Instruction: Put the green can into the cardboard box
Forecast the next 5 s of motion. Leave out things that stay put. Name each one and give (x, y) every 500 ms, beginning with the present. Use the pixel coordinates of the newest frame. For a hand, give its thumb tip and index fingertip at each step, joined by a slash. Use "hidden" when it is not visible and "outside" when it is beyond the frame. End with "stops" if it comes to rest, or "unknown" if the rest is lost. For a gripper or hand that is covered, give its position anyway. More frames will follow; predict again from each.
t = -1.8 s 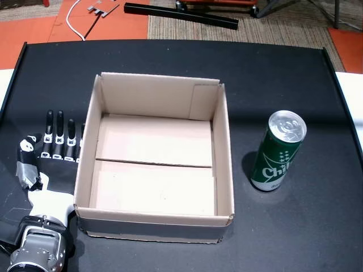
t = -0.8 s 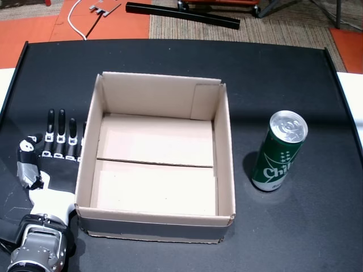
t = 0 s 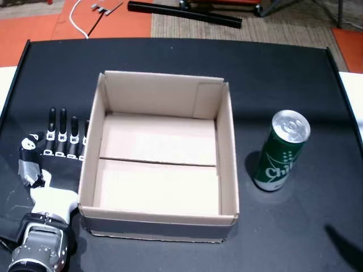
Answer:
green can: (279, 151) (279, 151) (279, 151) (279, 151) (279, 151) (279, 151) (279, 150) (279, 147) (277, 144) (273, 143) (269, 142)
right robot hand: outside outside (331, 104)/(362, 58) (317, 109)/(349, 56) (289, 118)/(320, 66) (273, 125)/(299, 81) (268, 129)/(292, 91) (265, 130)/(291, 95) (259, 129)/(285, 97) (248, 128)/(274, 96) (236, 128)/(263, 96)

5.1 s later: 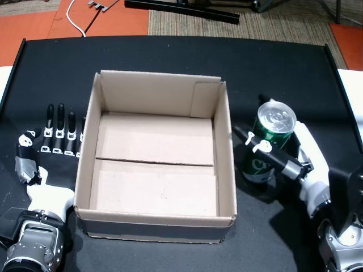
green can: (268, 142) (281, 136) (295, 114) (309, 42) hidden hidden hidden (145, 39) (177, 110) (171, 127) (162, 124)
left robot hand: (39, 131)/(51, 105) (38, 131)/(49, 104) (37, 130)/(48, 104) (37, 128)/(48, 103) (36, 128)/(48, 102) (36, 127)/(47, 101) stops
right robot hand: (234, 128)/(260, 96) (252, 135)/(275, 108) (270, 125)/(289, 101) (282, 57)/(301, 31) outside outside outside (126, 57)/(133, 30) (167, 136)/(155, 87) (158, 154)/(150, 106) (150, 148)/(146, 100)

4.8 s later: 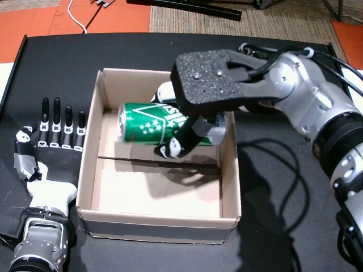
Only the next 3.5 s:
green can: (171, 124) (148, 124) stops
left robot hand: (36, 126)/(45, 99) (36, 127)/(46, 99) (37, 127)/(46, 99) (37, 127)/(47, 99) (38, 129)/(48, 102) (39, 133)/(49, 107) stops
right robot hand: (156, 151)/(151, 103) (141, 145)/(138, 95) (125, 54)/(147, 11) outside outside outside outside outside

